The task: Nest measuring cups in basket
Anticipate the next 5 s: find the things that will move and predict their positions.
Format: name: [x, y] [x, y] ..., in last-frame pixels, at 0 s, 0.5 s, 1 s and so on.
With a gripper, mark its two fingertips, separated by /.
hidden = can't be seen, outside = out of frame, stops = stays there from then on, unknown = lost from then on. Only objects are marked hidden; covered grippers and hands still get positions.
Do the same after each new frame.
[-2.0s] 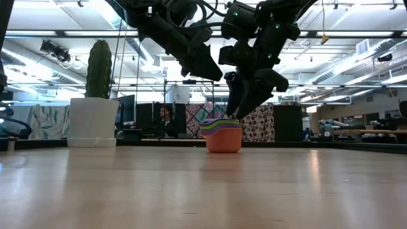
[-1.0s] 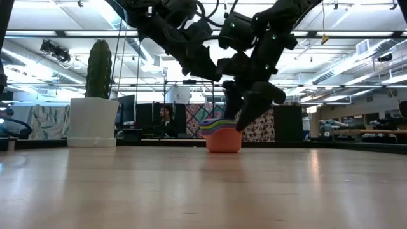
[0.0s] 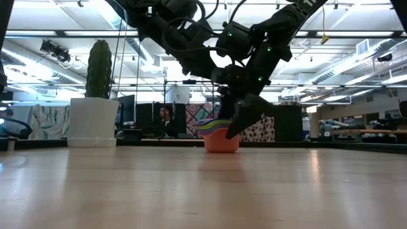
robot's left gripper: [220, 79]/[223, 77] [221, 78]/[223, 76] [221, 78]/[224, 76] [221, 78]/[224, 76] [221, 78]/[224, 76] [222, 76]/[225, 74] [223, 76]/[225, 74] [222, 62]/[225, 59] [209, 37]/[211, 33] [193, 58]/[196, 54] [192, 60]/[194, 56]
robot's right gripper: [230, 140]/[218, 131] [229, 140]/[218, 131] [226, 138]/[218, 131] [225, 137]/[218, 131] [225, 137]/[218, 131] [225, 137]/[218, 131] [225, 137]/[218, 132] [224, 136]/[219, 132] [222, 135]/[219, 132] [222, 133]/[219, 130] [224, 132]/[221, 129]

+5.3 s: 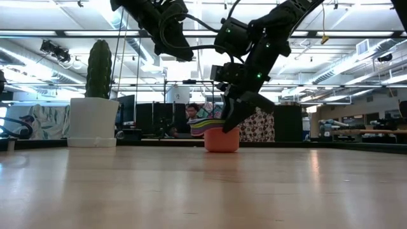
stack of colorful measuring cups: [218, 135] [222, 134] [234, 107] [248, 81] [275, 61] [314, 45] [352, 27] hidden hidden hidden hidden
robot's left gripper: [191, 60]/[194, 57] [190, 61]/[193, 58] [190, 61]/[192, 58] [190, 61]/[192, 58] [190, 61]/[192, 58] [190, 61]/[192, 58] [190, 61]/[193, 57] [193, 57]/[195, 53] [196, 39]/[196, 33] [192, 37]/[190, 30] [189, 35]/[186, 28]
robot's right gripper: [225, 132]/[222, 129] [228, 129]/[224, 126] [238, 108]/[234, 106] [257, 76]/[252, 75] [286, 53]/[278, 54] [330, 37]/[318, 38] outside/[379, 4] outside outside outside outside

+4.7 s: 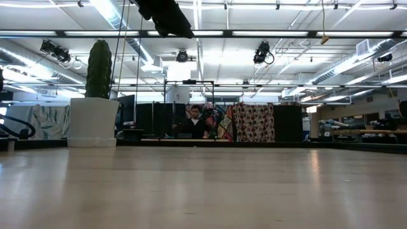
robot's left gripper: [192, 37]/[190, 30] [187, 29]/[183, 22] outside [208, 2]/outside outside outside outside outside outside outside outside

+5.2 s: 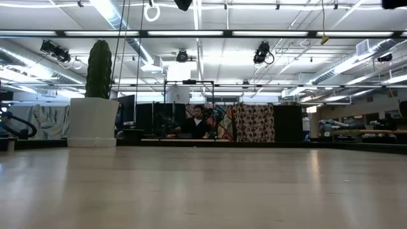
clear plastic cup: hidden hidden [403, 94] [400, 107] [402, 104] hidden hidden hidden hidden hidden hidden
robot's left gripper: outside outside outside outside outside outside outside outside [226, 1]/outside [225, 1]/outside outside

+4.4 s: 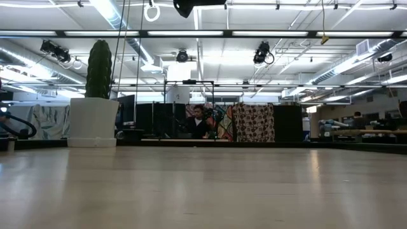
robot's left gripper: [225, 1]/outside [226, 1]/outside outside outside outside outside outside outside outside outside outside
robot's right gripper: outside outside outside outside outside [359, 7]/[359, 8] [358, 29]/[357, 29] [357, 26]/[357, 26] [358, 43]/[358, 43] [354, 50]/[354, 50] [354, 53]/[353, 53]

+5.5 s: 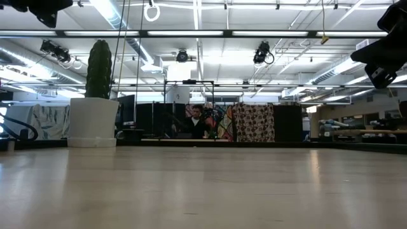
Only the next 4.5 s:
robot's left gripper: [72, 3]/outside [91, 22]/[85, 15] [100, 49]/[94, 43] [100, 50]/[94, 44] [100, 43]/[94, 37] stops
robot's right gripper: [352, 58]/[352, 58] [352, 58]/[352, 59] [354, 68]/[353, 68] [368, 57]/[367, 58] outside outside stops

